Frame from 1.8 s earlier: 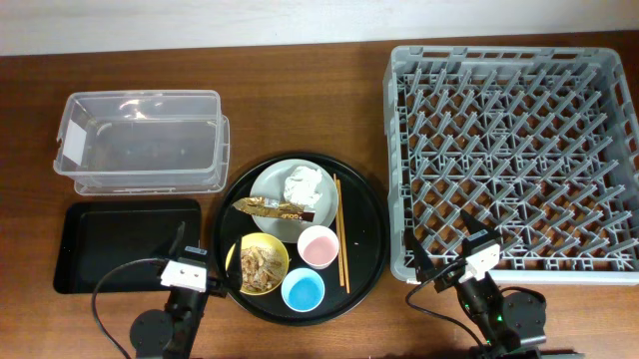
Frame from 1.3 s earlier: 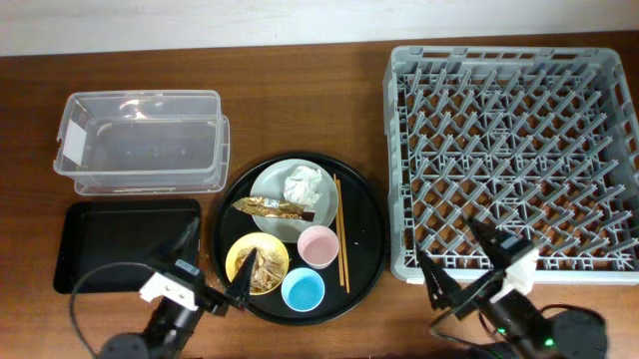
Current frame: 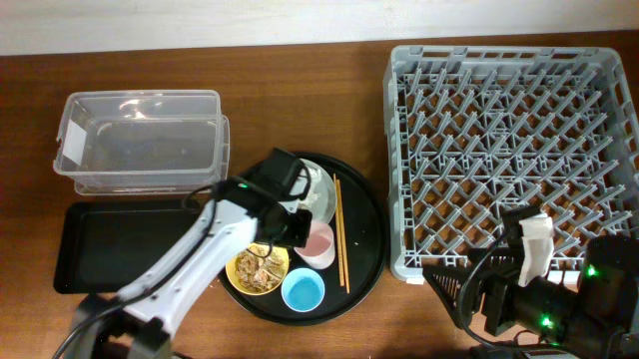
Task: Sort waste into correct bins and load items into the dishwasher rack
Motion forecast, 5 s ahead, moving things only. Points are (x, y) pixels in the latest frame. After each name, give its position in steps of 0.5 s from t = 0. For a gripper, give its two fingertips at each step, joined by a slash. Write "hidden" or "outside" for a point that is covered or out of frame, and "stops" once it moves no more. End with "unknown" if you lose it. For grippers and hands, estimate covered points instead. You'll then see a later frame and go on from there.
pink cup: (316, 246) (329, 222) (357, 225) (444, 208) (454, 216) stops
blue cup: (303, 289) (303, 289) (303, 289) (303, 289) (303, 289) hidden (352, 221) (354, 221) (355, 219) (425, 218) (495, 217)
robot's left gripper: (299, 238)/(299, 238) (316, 214)/(316, 214) (316, 215)/(316, 216) (280, 210)/(304, 214) (279, 216)/(304, 220) (309, 289)/(329, 300) (350, 277)/(350, 277) (350, 226)/(350, 226) (351, 219)/(346, 234) (339, 211)/(357, 227) (324, 231)/(361, 250)
robot's right gripper: (425, 269)/(466, 254) (387, 254)/(403, 220) (344, 253)/(347, 230) (463, 238)/(490, 242) (441, 211)/(490, 222) (447, 222)/(499, 227) (437, 237)/(486, 237) (378, 237)/(398, 201) (364, 239)/(371, 222) (510, 218)/(533, 230) (501, 211)/(539, 232)

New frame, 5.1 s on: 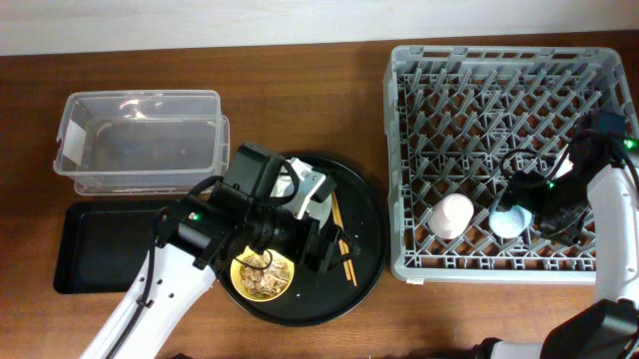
yellow bowl: (263, 269) (262, 269) (261, 268) (251, 263) (205, 240) (168, 222) (166, 219) (194, 234) (257, 271) (281, 289) (281, 288)
food scraps: (264, 274) (263, 274) (263, 274) (253, 272) (207, 265) (168, 258) (162, 251) stops
robot's left gripper: (321, 233)/(359, 252) (278, 277)/(311, 284) (296, 279)/(298, 279) (284, 256)/(284, 256) (197, 215)/(197, 215) (165, 207)/(165, 207) (160, 204)/(160, 204) (210, 218)/(210, 218) (304, 287)/(304, 287) (266, 224)/(312, 228) (262, 222)/(290, 212)
robot's right gripper: (498, 209)/(540, 234) (479, 228)/(524, 240) (475, 238)/(521, 248) stops

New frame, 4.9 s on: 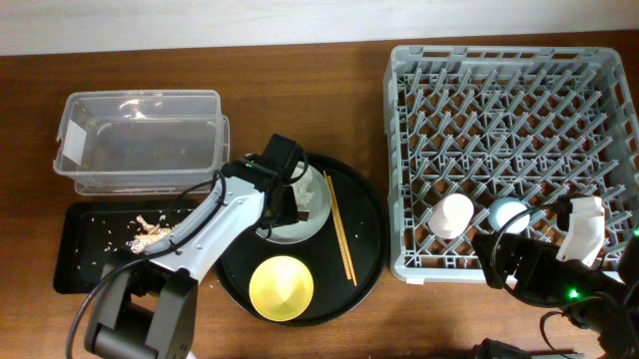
gold wrapper: (267, 211) (267, 211) (270, 222) (230, 196) (169, 153) (157, 156) (157, 156) hidden hidden (157, 156) (157, 156)
crumpled white napkin: (295, 186) (295, 186) (295, 194) (294, 200) (294, 200) (294, 202) (258, 164) (210, 142) (187, 147) stops
robot's left gripper: (261, 220)/(288, 214) (267, 223)/(293, 196) (273, 223)/(273, 223) (258, 181)/(258, 181) (168, 145)/(192, 122) (281, 187)/(322, 196) (287, 200)/(287, 200) (170, 134)/(204, 127) (130, 202)/(204, 202) (92, 272)/(173, 272) (91, 272)/(173, 272)
robot's right gripper: (474, 239)/(521, 250) (474, 240)/(521, 250) (473, 241)/(521, 251) (473, 241)/(521, 251) (473, 241)/(520, 252) (473, 242)/(520, 252) (473, 242)/(520, 253) (472, 243)/(520, 254) (456, 259)/(506, 254) (451, 267)/(503, 259) (443, 271)/(493, 255)

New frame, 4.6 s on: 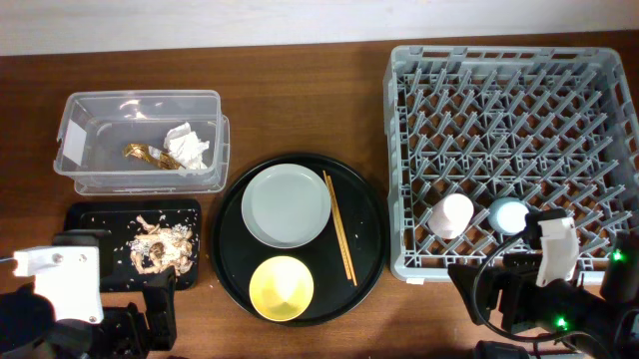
yellow bowl: (281, 288) (281, 288) (281, 288) (281, 288) (281, 288) (281, 288) (281, 288) (281, 288) (291, 284) (327, 247) (471, 146)
grey plate: (286, 205) (286, 205) (286, 205) (286, 205) (286, 205) (286, 205) (286, 205) (286, 205) (282, 209) (276, 217) (276, 217)
robot's left gripper: (92, 272)/(173, 272) (92, 272)/(173, 272) (92, 272)/(173, 272) (123, 197)/(190, 191) (175, 223)/(228, 227) (181, 227)/(232, 231) stops
robot's right gripper: (450, 269)/(501, 259) (438, 267)/(487, 245) (437, 267)/(485, 244) (437, 267)/(485, 244) (437, 268)/(485, 244) (436, 268)/(485, 244) (380, 258)/(425, 237) (302, 264)/(338, 246) (305, 287)/(317, 280) (355, 236)/(355, 236) (559, 145)/(559, 145)

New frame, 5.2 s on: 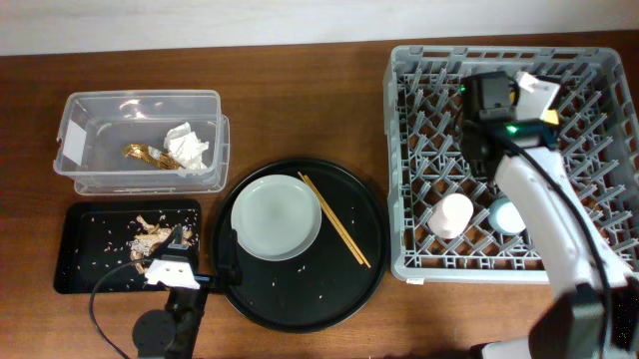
yellow bowl: (529, 108) (495, 140) hidden hidden (471, 171) stops
wooden chopstick: (330, 217) (330, 217) (330, 217) (330, 217) (332, 217) (337, 216) (355, 202) (425, 138) (406, 163) (402, 168) (402, 168)
wooden chopstick: (337, 221) (337, 221) (337, 221) (337, 221) (339, 222) (346, 224) (351, 226) (350, 226) (349, 226) (352, 228) (405, 159)
robot's right gripper: (551, 136)/(551, 136) (503, 146)/(508, 145) (414, 162)/(447, 158) (329, 244)/(345, 238) (346, 250)/(356, 246) (345, 251)/(352, 247) (357, 232)/(357, 232) (419, 180)/(420, 180) (345, 218)/(366, 211) (349, 242)/(350, 242) (415, 173)/(416, 173)

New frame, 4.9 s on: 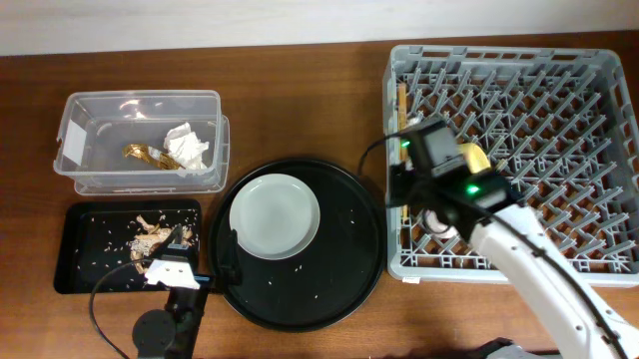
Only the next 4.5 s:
grey plate: (275, 216) (275, 216) (275, 216) (323, 207) (459, 115) (506, 108) (495, 130) stops
wooden chopstick: (403, 152) (410, 189) stops
robot's right gripper: (405, 175)/(405, 175) (372, 196)/(395, 192) (310, 229)/(330, 229) (358, 203)/(358, 203) (547, 126)/(547, 126) (535, 114)/(542, 113) (509, 104)/(538, 105) (357, 255)/(405, 210) (444, 219)/(508, 195) (439, 230)/(491, 222)

